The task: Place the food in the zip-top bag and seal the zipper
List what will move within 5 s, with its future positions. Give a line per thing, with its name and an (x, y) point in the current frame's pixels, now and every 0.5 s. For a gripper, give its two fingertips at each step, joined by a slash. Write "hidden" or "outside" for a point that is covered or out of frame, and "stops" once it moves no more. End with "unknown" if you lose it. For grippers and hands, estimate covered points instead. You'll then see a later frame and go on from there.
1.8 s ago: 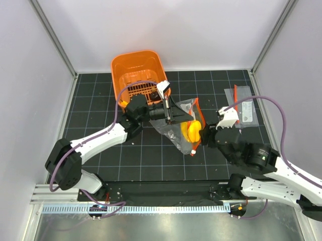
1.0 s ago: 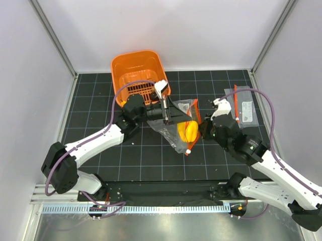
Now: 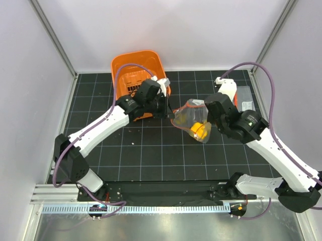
clear zip-top bag with orange zipper: (193, 119) (195, 127) (188, 128) (187, 126) (188, 124) (201, 118) (201, 122) (201, 124) (200, 125) (199, 125) (198, 127)
yellow bell pepper: (199, 131) (203, 145) (197, 134) (195, 132) (194, 131) (209, 128) (208, 131) stops
orange plastic basket: (140, 82) (140, 82) (140, 82) (140, 82) (140, 82) (141, 83) (143, 90) (147, 101) (150, 107) stops
rounded orange-yellow fruit: hidden hidden (141, 104) hidden hidden hidden hidden (139, 127) stops
dark purple fruit: hidden hidden (155, 96) hidden hidden (155, 96) (157, 99) (158, 113) (158, 124) (159, 122) (159, 117)
yellow pear: hidden hidden (127, 104) (127, 104) (127, 104) hidden hidden hidden (129, 126) stops
small brownish food piece: hidden hidden hidden hidden hidden hidden (158, 90) (162, 97) (165, 104) stops
robot's left gripper: (174, 117)/(174, 117) (175, 119)/(175, 119) (169, 128)/(169, 128) (170, 124)/(170, 124) (163, 119)/(168, 121) (134, 97)/(153, 97) (136, 90)/(153, 90) (123, 123)/(140, 123) (123, 120)/(141, 122) (130, 114)/(148, 117) (130, 126)/(146, 130)
robot's right gripper: (213, 111)/(213, 111) (211, 111)/(211, 111) (202, 121)/(212, 121) (197, 119)/(206, 118) (205, 117)/(205, 117) (212, 114)/(212, 114) (211, 118)/(211, 118) (208, 121)/(208, 121) (206, 121)/(207, 121) (205, 121)/(205, 121) (202, 122)/(203, 122)

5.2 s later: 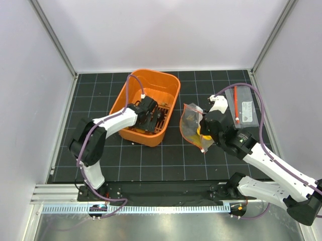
clear zip-top bag with orange zipper: (197, 127) (198, 127) (199, 126) (198, 126) (198, 125) (202, 126) (206, 127) (208, 128) stops
yellow bell pepper: (206, 132) (206, 132) (206, 132) (204, 134) (202, 138) (204, 140) (208, 143) (209, 143) (207, 140) (209, 142) (211, 143)
rounded orange-yellow fruit: (141, 129) (142, 119) (146, 108) (165, 114) (186, 113) (196, 110) (200, 110) (200, 110) (212, 116) (208, 125) (206, 130)
robot's left gripper: (134, 127)/(149, 131) (137, 121)/(148, 123) (135, 115)/(147, 117) (159, 121)/(169, 125) (186, 118)/(194, 124) (192, 116)/(201, 122) (196, 115)/(207, 120) (192, 114)/(204, 121) (207, 120)/(217, 128) (201, 118)/(215, 126) (194, 112)/(210, 122)
robot's right gripper: (201, 122)/(202, 122) (202, 122)/(202, 122) (203, 122)/(203, 122) (202, 120)/(202, 120) (200, 120)/(200, 120) (202, 121)/(203, 121) (209, 121)/(210, 121) (209, 121)/(209, 121) (214, 123)/(215, 123) (217, 124)/(217, 124) (217, 123)/(217, 123)

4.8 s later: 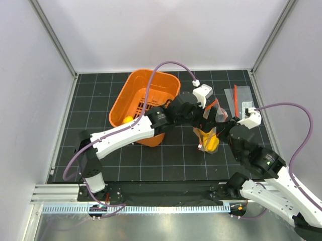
clear zip-top bag with orange zipper: (210, 127) (209, 127) (206, 129) (202, 133) (199, 136) (199, 137) (198, 138) (201, 134) (202, 134) stops
yellow bell pepper: (211, 143) (211, 143) (209, 143) (206, 142) (204, 141) (204, 142) (204, 141) (206, 141) (207, 143) (209, 144) (212, 145)
rounded orange-yellow fruit: (205, 132) (208, 127) (205, 127) (199, 126) (197, 126) (195, 127) (194, 128) (196, 128) (197, 130) (198, 131) (200, 131)
dark purple fruit: hidden (158, 116) (158, 116) (158, 115) (159, 115) (160, 115) (160, 111) (161, 108) (184, 115) (194, 126) (198, 139)
robot's left gripper: (200, 114)/(215, 124) (169, 94)/(187, 102) (147, 87)/(166, 87) (143, 108)/(161, 108) (151, 114)/(168, 114) (155, 117)/(170, 117) (154, 114)/(164, 114) (154, 107)/(165, 107) (185, 120)/(193, 122) (194, 123)/(202, 125) (187, 126)/(200, 129)
robot's right gripper: (217, 124)/(217, 124) (215, 122)/(215, 122) (215, 136)/(215, 136) (211, 139)/(211, 139) (208, 140)/(209, 140) (208, 140)/(208, 140) (209, 139)/(209, 139) (207, 131)/(207, 131) stops

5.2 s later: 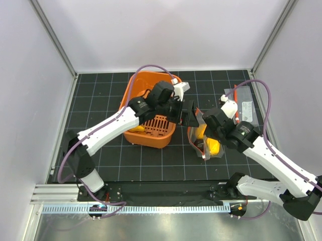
small brownish food piece: hidden (168, 105) (168, 105) (168, 105) (168, 104) (168, 104) (167, 104) (166, 104) (165, 104) (164, 104) (160, 102)
robot's left gripper: (184, 121)/(198, 124) (157, 98)/(173, 98) (156, 98)/(166, 99) (161, 104)/(168, 105) (162, 100)/(169, 101) (163, 102)/(170, 102) (164, 104)/(167, 104) (163, 104)/(165, 104) (162, 104)/(166, 104) (162, 102)/(167, 103) (145, 102)/(160, 105)

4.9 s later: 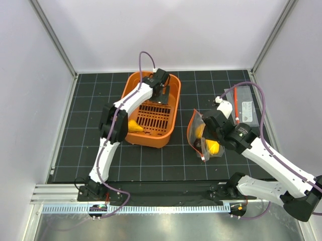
orange plastic basket: (150, 109) (150, 109) (149, 109) (149, 109) (148, 109) (148, 109) (148, 109) (148, 109) (148, 109) (148, 111) (145, 114)
yellow pear: (134, 127) (134, 127) (134, 127) (133, 127) (133, 127) (133, 127) (133, 127) (133, 127) (133, 127) (131, 128) (125, 133)
small brownish food piece: (159, 102) (161, 102) (161, 103) (161, 104) hidden hidden hidden (197, 143) stops
robot's left gripper: (147, 101)/(162, 104) (156, 101)/(169, 103) (161, 102)/(170, 104) (162, 105)/(165, 105) (163, 102)/(165, 103) (175, 101)/(177, 101) (194, 121)/(196, 122) (189, 124)/(203, 128) (153, 107)/(170, 107) (132, 130)/(150, 131) (126, 144)/(142, 149)

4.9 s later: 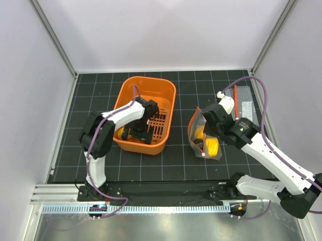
clear zip-top bag with orange zipper: (204, 135) (204, 135) (204, 135) (204, 135) (204, 135) (203, 135) (205, 135) (207, 135) (210, 134) stops
yellow bell pepper: (212, 147) (212, 147) (212, 147) (212, 146) (212, 146) (211, 146) (212, 146) (214, 146) (218, 148) stops
orange plastic basket: (145, 115) (143, 107) stops
rounded orange-yellow fruit: (200, 133) (200, 133) (200, 133) (200, 133) (200, 132) (201, 132) (203, 132) (204, 132) (210, 133) stops
dark purple fruit: (199, 144) (199, 144) (199, 144) (199, 144) (199, 143) (199, 143) (200, 141) (202, 140) (206, 140) hidden hidden
yellow pear: (125, 134) (127, 124) (126, 124) (128, 124) (132, 112) (154, 104) (194, 111) (206, 119) (204, 126) (206, 139) (206, 140)
robot's left gripper: (126, 144)/(142, 148) (126, 127)/(142, 133) (123, 115)/(140, 118) (122, 124)/(137, 128) (126, 111)/(141, 113) (149, 102)/(163, 101) (191, 109)/(203, 107) (204, 119)/(214, 114) (198, 125)/(212, 121) (191, 117)/(206, 116) (187, 124)/(201, 125)
robot's right gripper: (207, 127)/(207, 127) (208, 128)/(208, 128) (208, 128)/(208, 128) (207, 128)/(207, 128) (208, 127)/(208, 127) (208, 126)/(208, 126) (209, 124)/(210, 124) (214, 123)/(214, 123) (217, 123)/(217, 123) stops

